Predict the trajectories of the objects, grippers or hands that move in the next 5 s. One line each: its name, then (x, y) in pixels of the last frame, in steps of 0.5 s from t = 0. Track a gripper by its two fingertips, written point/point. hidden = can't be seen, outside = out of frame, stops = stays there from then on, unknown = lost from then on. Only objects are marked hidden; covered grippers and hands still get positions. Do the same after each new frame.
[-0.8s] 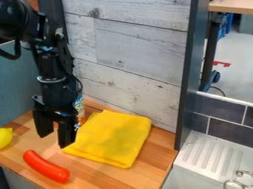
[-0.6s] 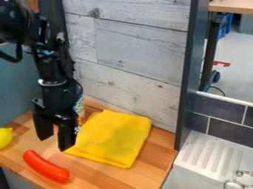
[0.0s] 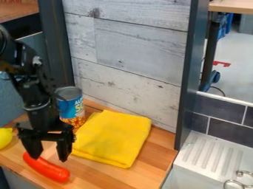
red toy sausage: (45, 167) (45, 167) (45, 167) (45, 168) (45, 168) (56, 143) (66, 119) (104, 118) (138, 143) (152, 168) (153, 183)
black robot gripper: (36, 157)/(63, 161) (24, 170)/(56, 162) (24, 174)/(54, 162) (24, 178)/(52, 161) (24, 181)/(49, 161) (40, 152)/(62, 141) (56, 123)/(74, 121) (99, 118)/(114, 123) (131, 140)/(144, 148) (144, 166)/(158, 175) (146, 184)/(161, 188)

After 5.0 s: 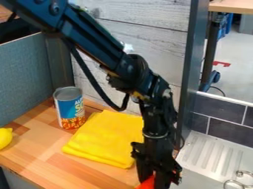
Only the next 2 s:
red toy sausage: (153, 183) (144, 181) (139, 180) (140, 179) (140, 178)
black robot gripper: (146, 184)/(161, 188) (137, 182)/(151, 188) (127, 174)/(143, 183) (117, 156)/(137, 167) (107, 138)/(131, 151)

